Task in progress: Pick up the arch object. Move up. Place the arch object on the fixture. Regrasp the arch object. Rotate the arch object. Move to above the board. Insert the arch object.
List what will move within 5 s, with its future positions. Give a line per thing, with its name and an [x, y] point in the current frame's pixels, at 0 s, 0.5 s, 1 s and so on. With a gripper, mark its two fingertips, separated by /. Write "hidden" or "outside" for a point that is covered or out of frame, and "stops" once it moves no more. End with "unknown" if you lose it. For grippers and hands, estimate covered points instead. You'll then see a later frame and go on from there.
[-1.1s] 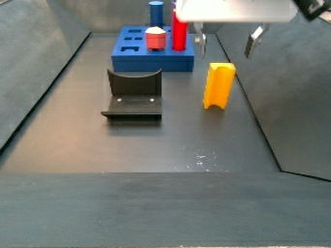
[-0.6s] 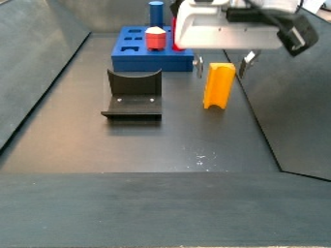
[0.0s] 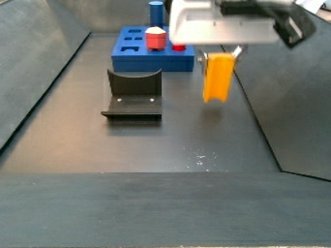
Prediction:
yellow arch block: [219, 77] [217, 50] [214, 20] hidden hidden hidden hidden hidden hidden hidden hidden
gripper: [207, 71]/[224, 71] [204, 45]/[223, 44] [201, 13]/[222, 11] outside outside outside outside outside outside outside outside

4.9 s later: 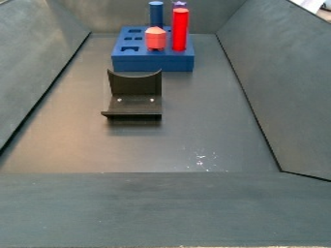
yellow arch block: hidden hidden hidden [140, 1] [138, 5] [136, 10] [133, 16] [130, 21] [127, 26] [127, 30] [130, 37]
gripper: outside outside outside outside outside outside [122, 7]/[136, 7] [123, 19]/[137, 19] [120, 21]/[133, 22] [121, 26]/[134, 26] [125, 30]/[138, 30]

